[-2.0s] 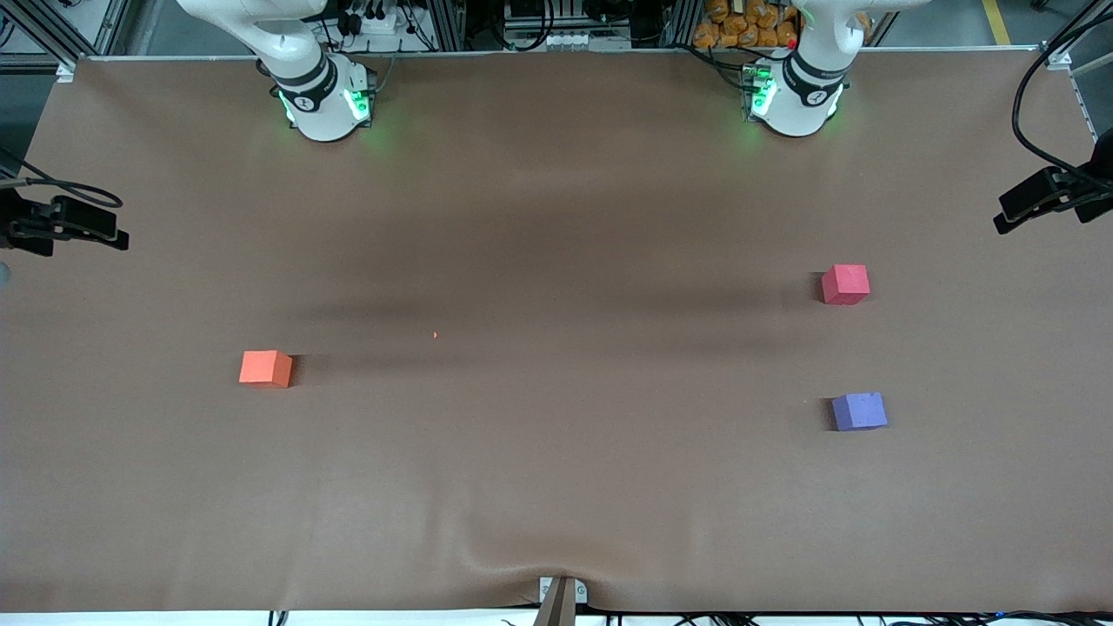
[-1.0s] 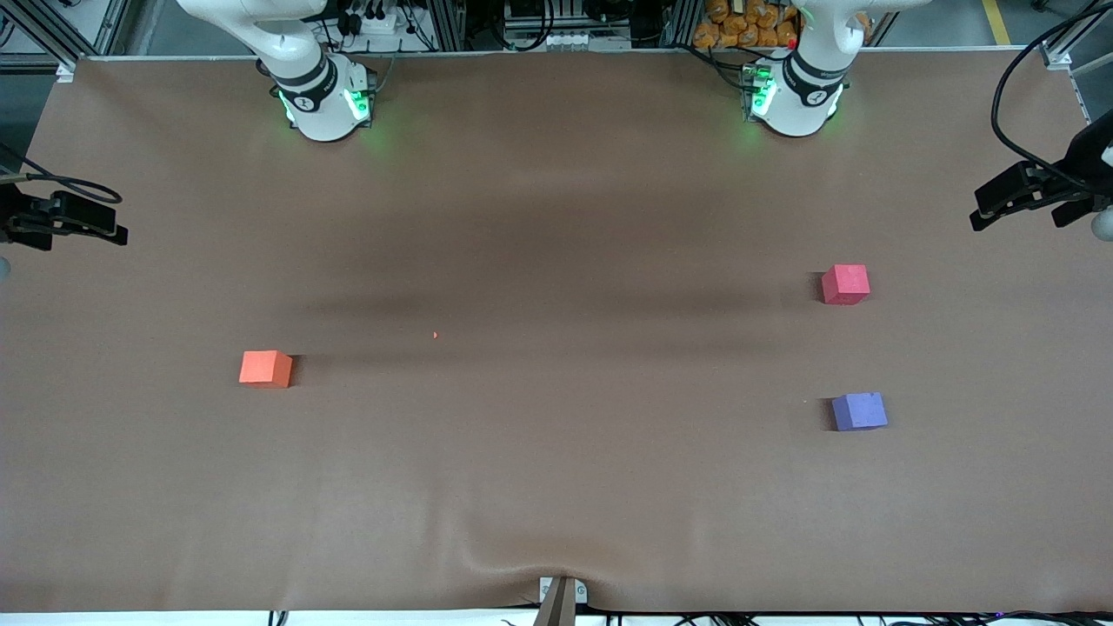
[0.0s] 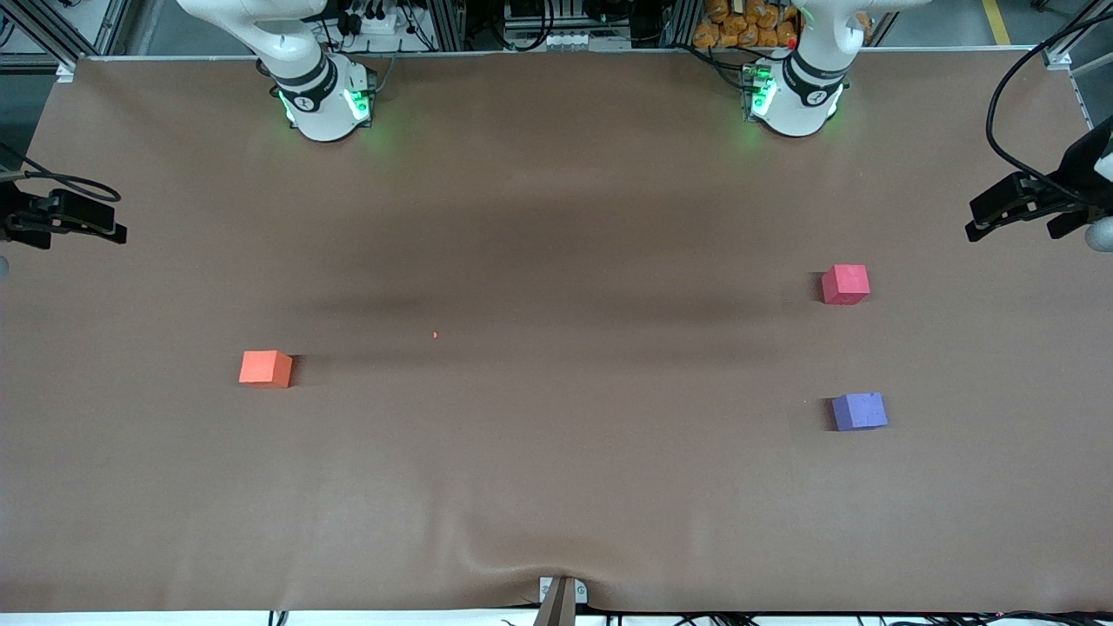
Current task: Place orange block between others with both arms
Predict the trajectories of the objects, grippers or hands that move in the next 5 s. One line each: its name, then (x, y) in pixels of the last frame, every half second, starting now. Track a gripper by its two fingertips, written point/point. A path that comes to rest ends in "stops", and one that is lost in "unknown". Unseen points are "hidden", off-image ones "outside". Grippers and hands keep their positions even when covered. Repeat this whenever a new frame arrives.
orange block: (266, 369) (266, 369) (266, 369) (266, 369) (266, 369) (266, 369) (266, 369) (266, 369) (272, 379) (332, 382) (454, 351)
robot's left gripper: (972, 236)/(1047, 232) (973, 237)/(1048, 233) (972, 237)/(1048, 234) (973, 240)/(1048, 238) (995, 246)/(1069, 240) (998, 246)/(1072, 241) (996, 247)/(1070, 242) (985, 256)/(1057, 251) stops
robot's right gripper: (52, 241)/(122, 236) (55, 245)/(125, 240) (75, 267)/(141, 262) (132, 320)/(190, 317) (184, 358)/(235, 356) (213, 369)/(261, 367) (230, 371)/(276, 369) (239, 371)/(281, 369) (248, 376)/(277, 374) (303, 394)/(330, 391) (444, 349)/(471, 347)

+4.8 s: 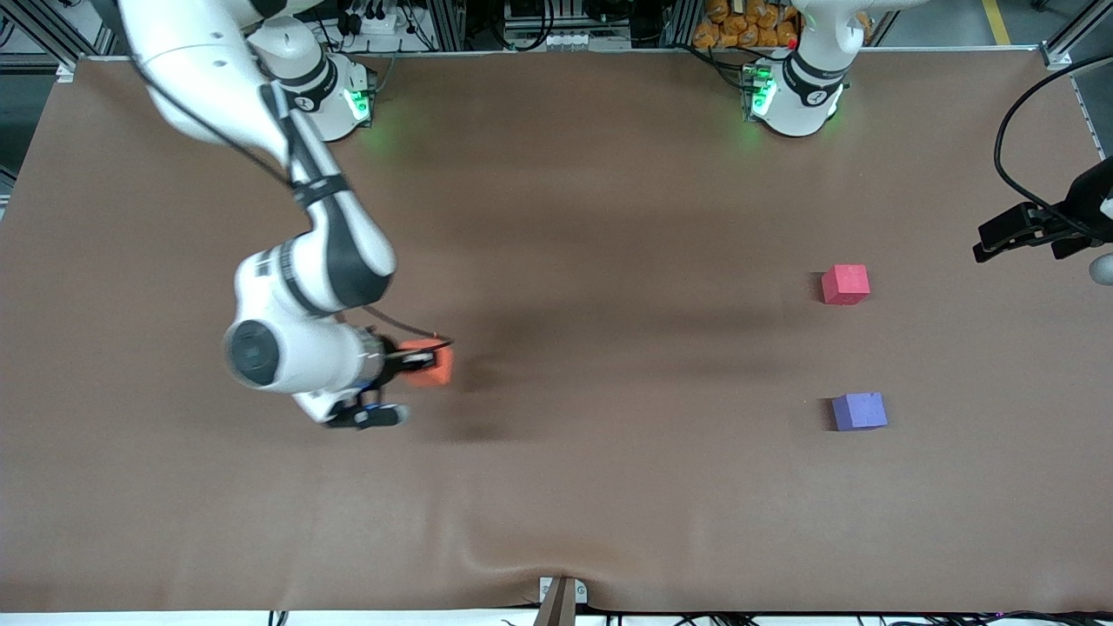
orange block: (426, 362) (517, 327) (593, 300) (601, 305) (603, 306) (603, 306) (603, 306) hidden hidden hidden hidden
robot's left gripper: (979, 256)/(1051, 252) (985, 255)/(1057, 250) (980, 263)/(1051, 257) (916, 284)/(983, 285) (803, 294)/(866, 294) (737, 294)/(797, 291) (644, 313)/(698, 302) (590, 338)/(639, 324) (576, 346)/(622, 332) (567, 350)/(613, 336) (567, 352)/(613, 339)
robot's right gripper: (407, 364)/(433, 362) (524, 319)/(550, 318) (580, 293)/(605, 293) (580, 298)/(617, 298) (550, 319)/(595, 323) (384, 310)/(436, 316) (188, 274)/(244, 279) (76, 252)/(146, 247) (41, 249)/(112, 246) stops

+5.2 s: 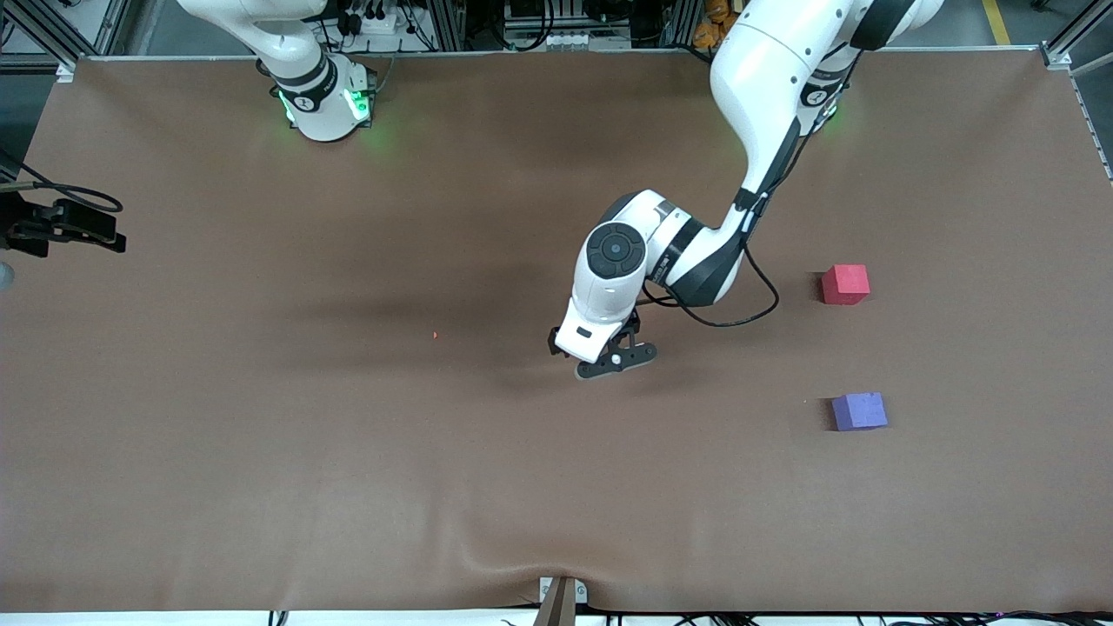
orange block: hidden hidden hidden hidden (603, 306) (679, 316) (762, 327) (834, 336) (855, 340) (854, 347) (851, 349)
robot's left gripper: (567, 352)/(613, 339) (575, 348)/(620, 336) (583, 336)/(628, 328) (578, 322)/(623, 318) (575, 308)/(617, 306) (599, 306)/(625, 304) (719, 337)/(750, 335) (828, 331)/(860, 333) (852, 336)/(882, 339) (843, 345)/(871, 348) (839, 349)/(866, 351)

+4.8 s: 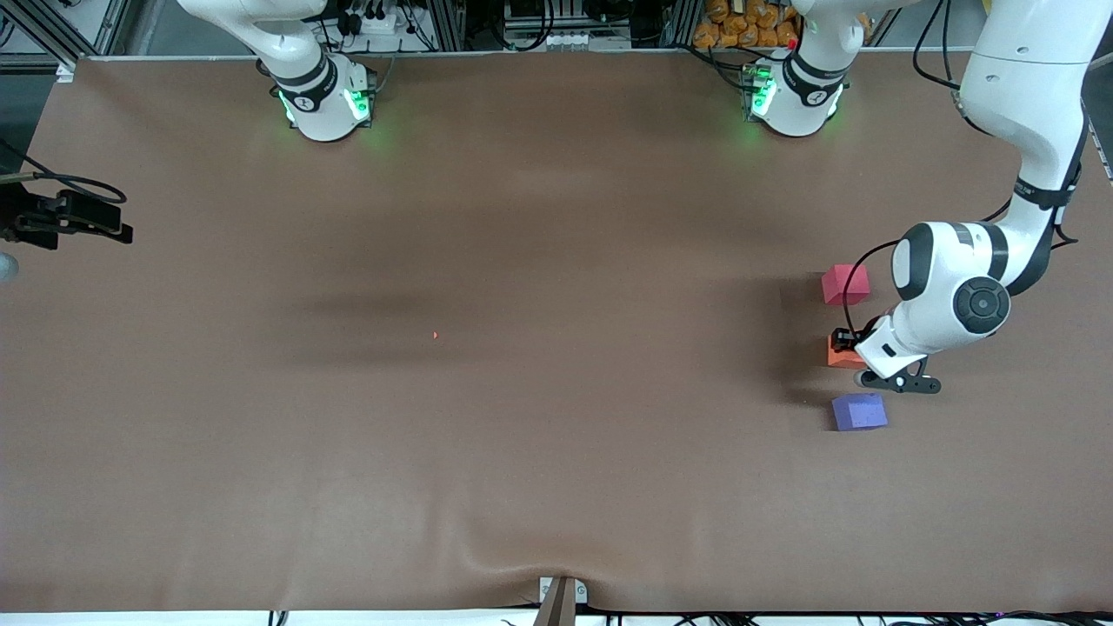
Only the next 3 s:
robot's left gripper: (839, 348)/(867, 351) (840, 350)/(867, 351) (838, 351)/(873, 352) (862, 365)/(914, 366) (969, 344)/(1042, 341) (1014, 241)/(1096, 235) (969, 195)/(1047, 190)

